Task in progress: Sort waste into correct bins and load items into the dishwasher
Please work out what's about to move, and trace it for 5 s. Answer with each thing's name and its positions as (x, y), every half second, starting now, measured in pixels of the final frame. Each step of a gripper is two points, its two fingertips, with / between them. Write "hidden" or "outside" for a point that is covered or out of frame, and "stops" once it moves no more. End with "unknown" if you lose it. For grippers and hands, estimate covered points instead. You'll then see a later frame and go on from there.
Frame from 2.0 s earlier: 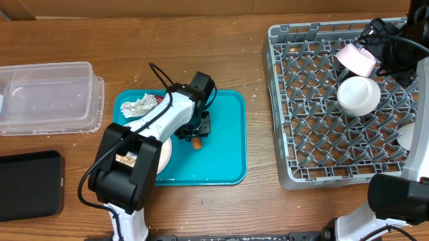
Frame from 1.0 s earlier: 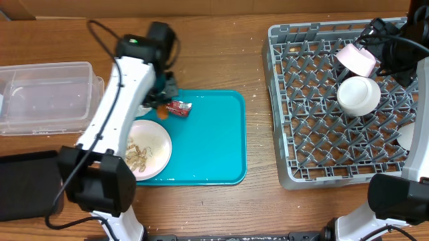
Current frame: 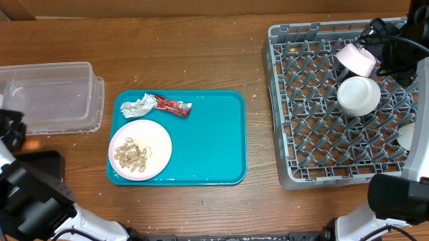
orange carrot: (20, 144) (26, 169) (31, 191) stops
robot's left gripper: (21, 146)/(23, 141) (26, 189)/(26, 184) (33, 192)/(34, 167) (43, 128)/(53, 101) (137, 104)/(168, 90) (166, 135)/(189, 129) (163, 146)/(182, 141) (165, 143)/(183, 141) (164, 145)/(180, 143) (170, 145)/(170, 145) (166, 141)/(166, 141)

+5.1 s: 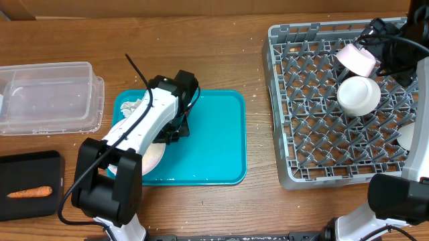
pale pink plate: (134, 147) (117, 128) (80, 126) (39, 144) (19, 156) (9, 161) (9, 156) (9, 157) (9, 159) (10, 158) (11, 155)
peanut and rice scraps: hidden (95, 124) hidden hidden hidden (23, 178) (28, 183) stops
robot's left gripper: (164, 141)/(164, 141) (153, 119)/(153, 119) (109, 109)/(109, 109) (57, 118)/(57, 118) (25, 120)/(25, 120) (7, 131)/(7, 131) outside outside outside outside outside

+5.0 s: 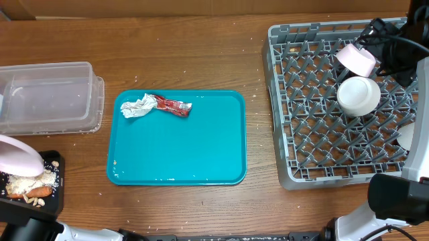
pale pink plate: (11, 155) (22, 136) (69, 109) (157, 115) (198, 132) (201, 137) (201, 137) (201, 137) (201, 137) (203, 144) (204, 149)
red wrapper: (172, 106) (172, 106) (172, 106) (172, 106) (172, 106) (172, 106) (172, 106) (172, 106) (173, 106) (173, 103) (157, 91)
crumpled white napkin: (138, 106) (138, 106) (138, 106) hidden (138, 107) (137, 104) (137, 104) hidden (137, 104) (140, 101) (143, 99)
robot's left gripper: outside outside (62, 71)/(62, 71) (198, 102)/(199, 102) (231, 135)/(231, 135) (229, 143)/(229, 143) (188, 95)/(215, 93) (168, 104)/(192, 94) (165, 106)/(185, 95) (173, 114)/(173, 114) (168, 88)/(169, 88)

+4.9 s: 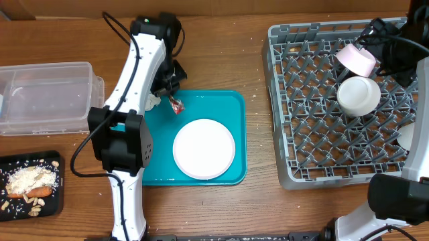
red wrapper: (172, 100) (116, 64) (45, 100) (61, 100) (58, 100) (58, 100) (58, 100) (58, 99) (60, 97) stops
crumpled white napkin: (143, 99) (142, 98) (142, 98) (142, 98) (141, 96) (135, 82) (129, 67) (90, 73) (47, 112) stops
robot's left gripper: (170, 95)/(170, 95) (108, 55)/(110, 54) (20, 103)/(34, 71) (65, 94)/(88, 67) (126, 92)/(152, 76) (136, 103)/(154, 93) (142, 99)/(142, 99) (58, 61)/(58, 61) (26, 103)/(48, 75) (38, 92)/(59, 64) (39, 92)/(59, 64)
robot's right gripper: (360, 45)/(391, 70) (360, 45)/(391, 70) (360, 45)/(391, 70) (360, 45)/(391, 70) (360, 45)/(391, 70) (360, 45)/(391, 70) (360, 45)/(391, 70) (360, 45)/(391, 70) (360, 45)/(391, 70) (360, 43)/(391, 68) (277, 51)/(309, 64)

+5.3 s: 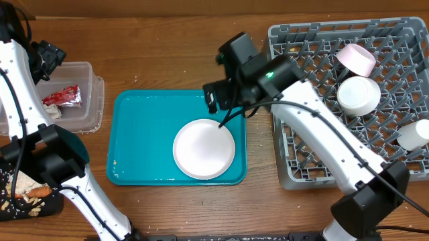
pale pink plate: (204, 149) (204, 149) (202, 150) (199, 151) (239, 94) (337, 34) (342, 35) (328, 44) (326, 50) stops
robot's right gripper: (208, 103)/(240, 94) (211, 131)/(229, 124) (217, 134)/(227, 130) (225, 138)/(226, 138) (272, 88)/(272, 88) (369, 47)/(369, 47) (375, 44)/(375, 44) (358, 47)/(360, 47) (333, 40)/(365, 46) (343, 90)/(375, 105) (338, 147)/(373, 169)

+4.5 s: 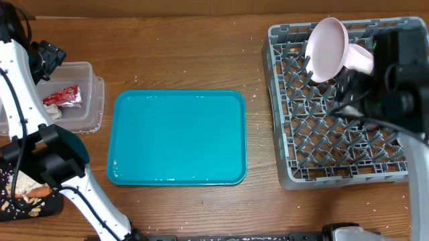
robot's left gripper: (39, 92)/(59, 64) (39, 92)/(59, 64) (39, 92)/(59, 64) (39, 92)/(59, 64) (39, 92)/(59, 64) (39, 92)/(59, 64) (39, 92)/(59, 64) (39, 92)/(60, 64) (39, 92)/(59, 64) (46, 67)/(71, 37) (49, 57)/(83, 23)
robot's right gripper: (343, 90)/(375, 105) (338, 147)/(373, 169) (331, 135)/(366, 153) (313, 139)/(348, 138) (316, 131)/(353, 126) (309, 134)/(346, 126) (304, 138)/(339, 132) stops

